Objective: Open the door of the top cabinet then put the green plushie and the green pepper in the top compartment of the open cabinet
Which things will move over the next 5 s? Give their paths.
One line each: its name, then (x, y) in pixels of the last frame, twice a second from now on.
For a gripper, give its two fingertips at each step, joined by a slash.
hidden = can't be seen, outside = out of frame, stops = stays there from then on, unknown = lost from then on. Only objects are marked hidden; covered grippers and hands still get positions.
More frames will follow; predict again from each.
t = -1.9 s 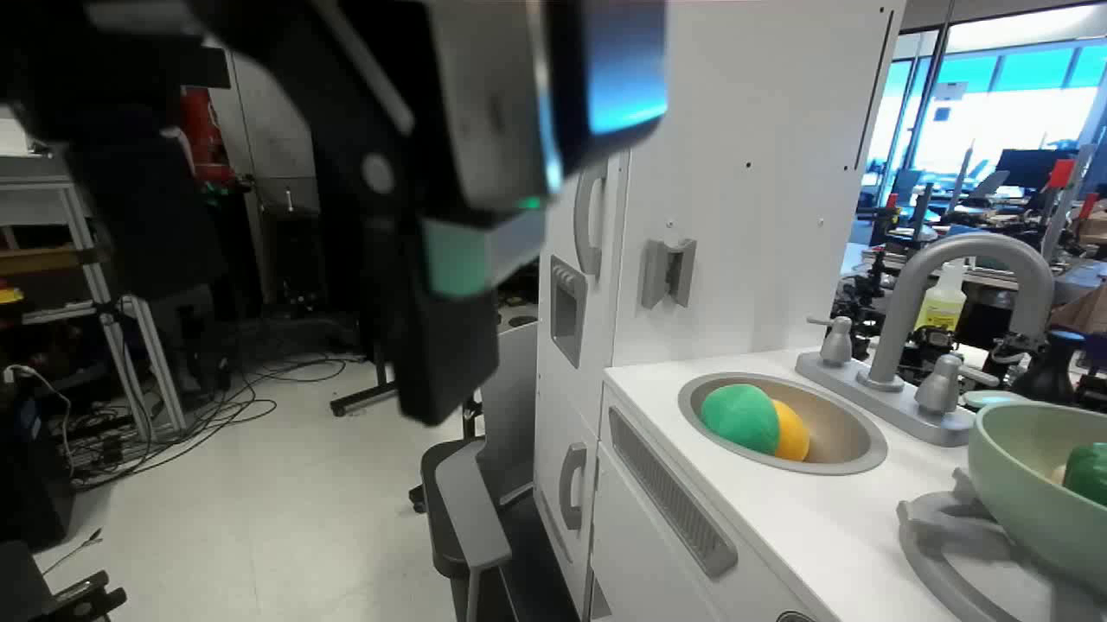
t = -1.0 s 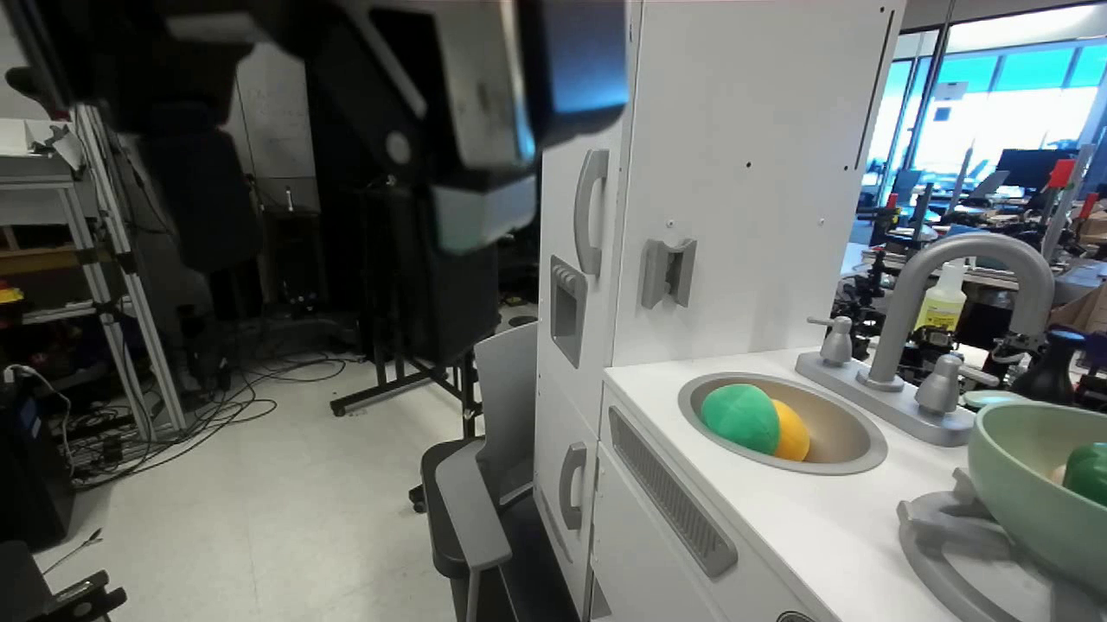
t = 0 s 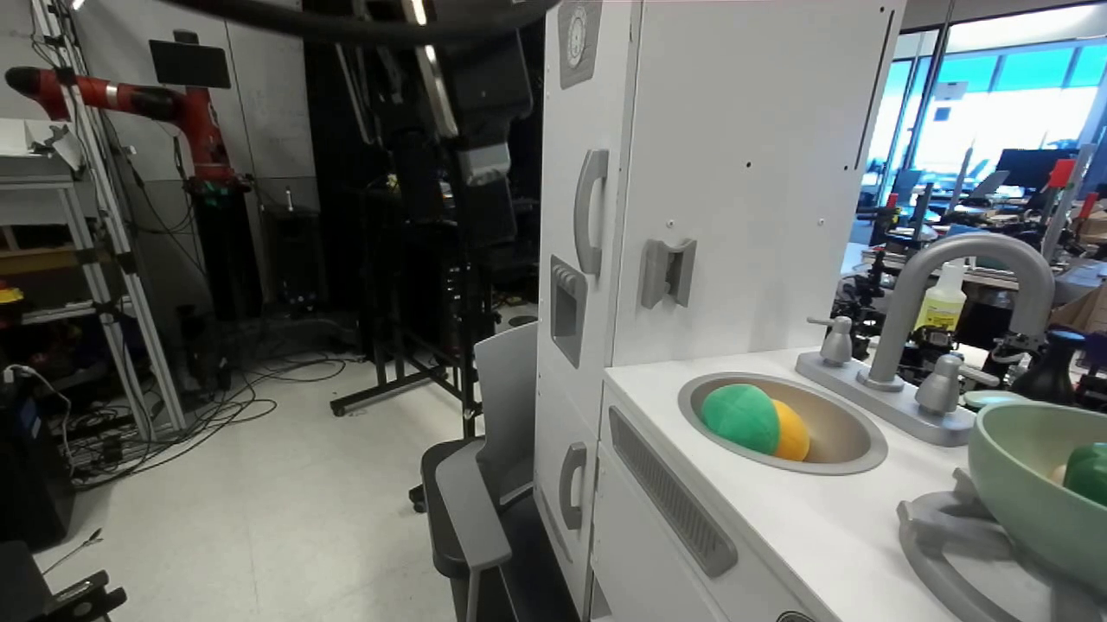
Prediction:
white cabinet door: (578, 200) (578, 200) (578, 200) (578, 200) (578, 200) (578, 200) (583, 200) (584, 200) (568, 201) (532, 202) (496, 199)
gripper: (494, 237)/(433, 216) (544, 194)/(504, 186) (579, 215)/(547, 207) (594, 239)/(562, 231) (605, 227)/(571, 223) (613, 229)/(577, 226) (622, 233)/(602, 232) (605, 235)/(597, 233) (579, 237)/(576, 235) (517, 236)/(517, 235) (426, 268)/(434, 260)

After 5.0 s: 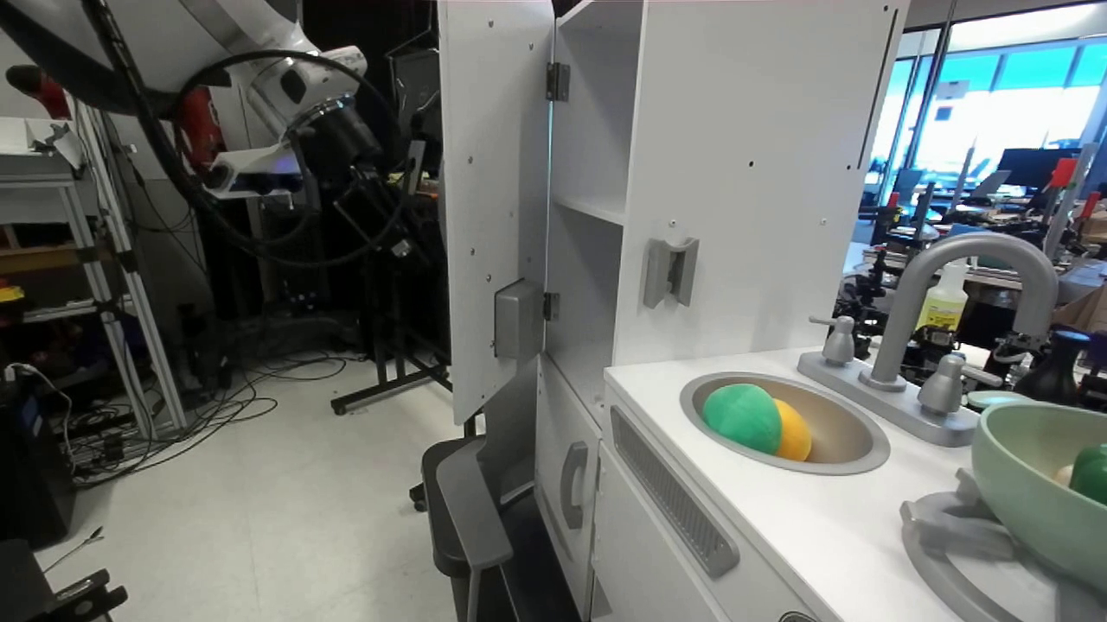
white cabinet door: (496, 199) (474, 192) (462, 184) (460, 175) (487, 171) (499, 171) stops
gripper: (426, 268)/(434, 260) (361, 267)/(371, 259) (332, 187)/(320, 201) (423, 99)/(381, 146) (745, 219)/(611, 243) (917, 376)/(765, 350) (833, 402)/(726, 370) (769, 409)/(675, 375) (829, 419)/(720, 392) (826, 440)/(716, 416) (831, 431)/(715, 407)

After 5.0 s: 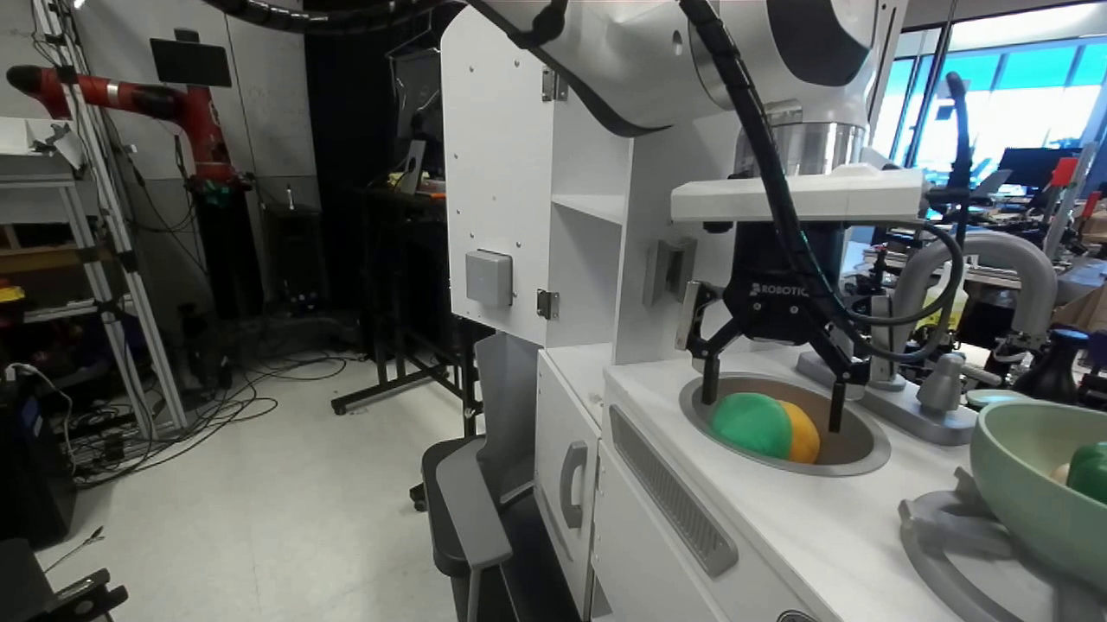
green plushie: (752, 428) (752, 428) (756, 431) (760, 429) (758, 405) (720, 316) (672, 266) (601, 253) (527, 244) (498, 194) (542, 164)
gripper: (831, 431)/(715, 407) (820, 443)/(704, 417) (803, 452)/(713, 430) (770, 451)/(740, 443) (772, 422)/(753, 418) (760, 320)/(741, 318) (685, 270)/(666, 269) (619, 258)/(600, 258) (493, 254)/(476, 255) (397, 188)/(385, 192) (544, 172)/(534, 176)

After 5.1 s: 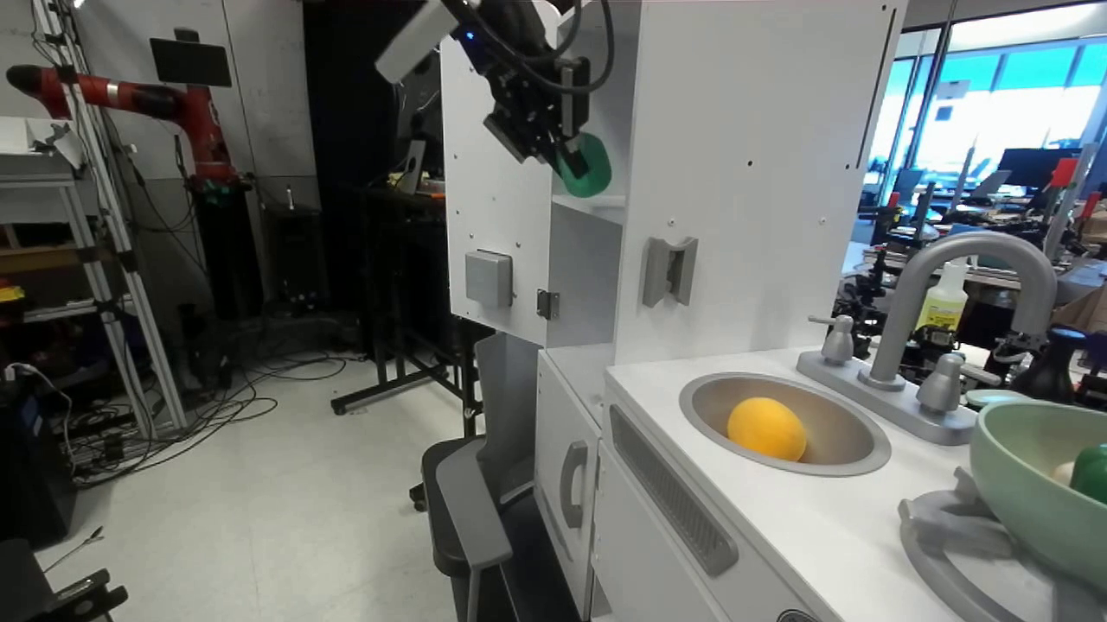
green plushie: (583, 164) (627, 169) (639, 175) stops
gripper: (581, 174)/(571, 177) (626, 181)/(618, 185) (649, 180)/(620, 194) (650, 170)/(607, 193) (609, 169)/(563, 196) (568, 182)/(510, 211) (655, 155)/(561, 198) outside/(863, 238) outside/(1008, 272) outside/(1000, 225) outside/(1030, 293)

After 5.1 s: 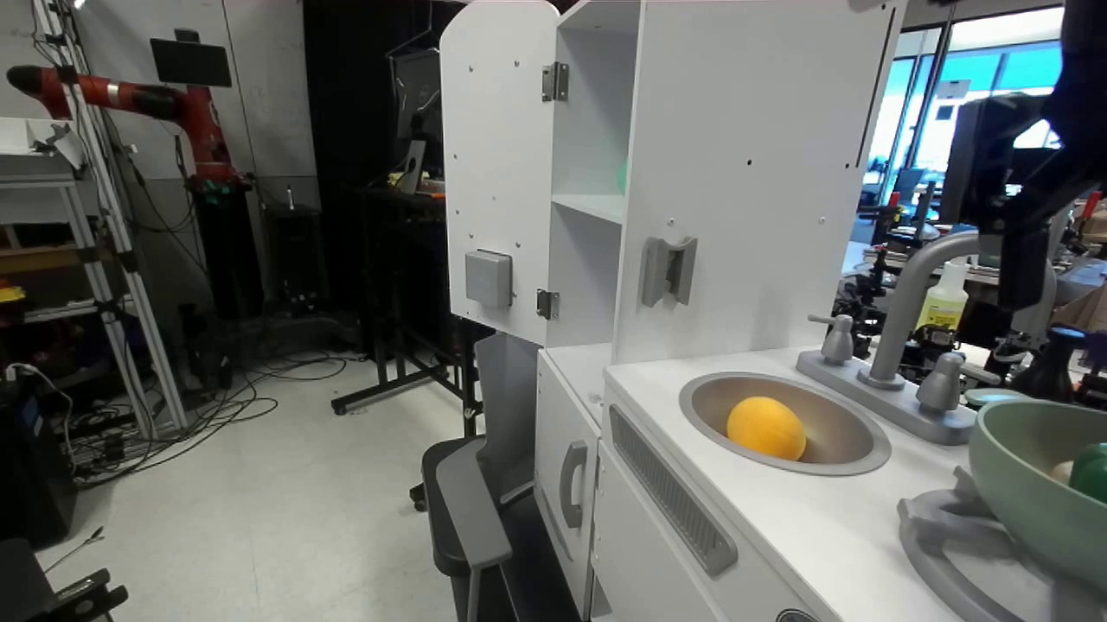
green bell pepper: (1102, 486) (1102, 486) (1100, 485) (1095, 484) (1090, 482) (1092, 485) (1104, 493) (1099, 492) (1088, 487) (1046, 473) (972, 446)
pale green bowl: (1072, 492) (1072, 492) (1070, 491) (1065, 489) (1060, 486) (1061, 488) (1073, 497) (1068, 495) (1055, 490) (1026, 477) (977, 455)
gripper: outside/(1035, 314) outside/(1055, 387) outside/(1047, 445) outside/(1000, 445) outside/(1003, 460) outside/(999, 472) outside/(1022, 475) outside/(1000, 455) outside/(984, 447) outside/(967, 454) (984, 490)/(910, 462)

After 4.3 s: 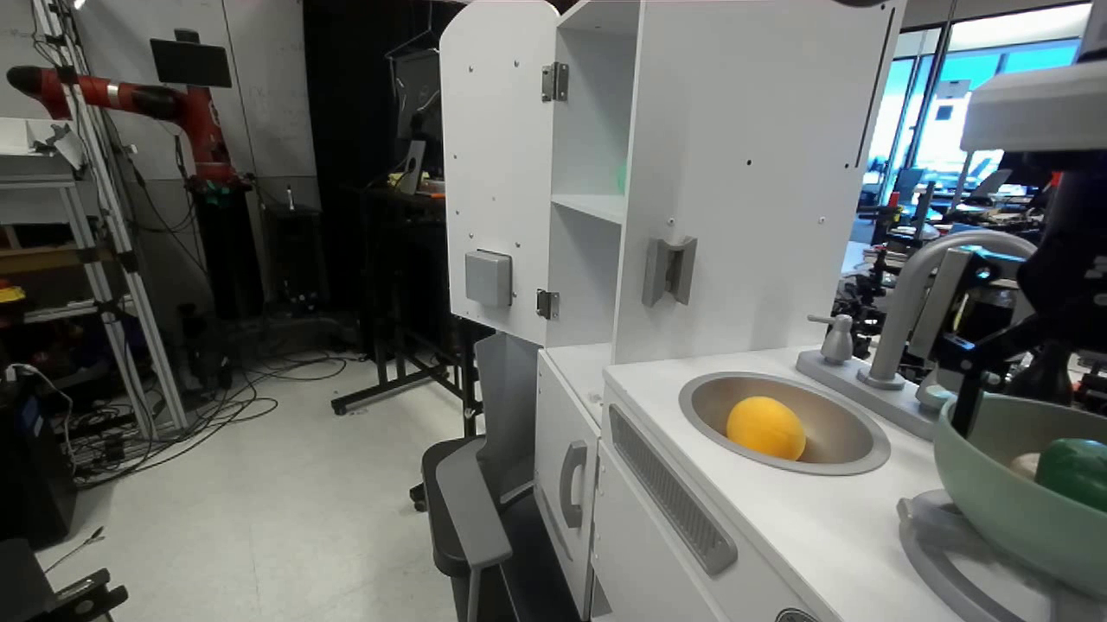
green bell pepper: (1081, 486) (1006, 459) (932, 432) hidden hidden hidden (1048, 260) (853, 120) (627, 111) (468, 111) (498, 138)
pale green bowl: (1048, 487) (1000, 465) (951, 443) (981, 445) (972, 428) stops
gripper: outside/(975, 448) (1069, 518)/(927, 465) (946, 472)/(903, 456) outside/(1048, 484) outside outside outside/(1043, 280) (854, 179)/(811, 177) (643, 164)/(609, 165) (467, 135)/(442, 140) (538, 157)/(520, 166)

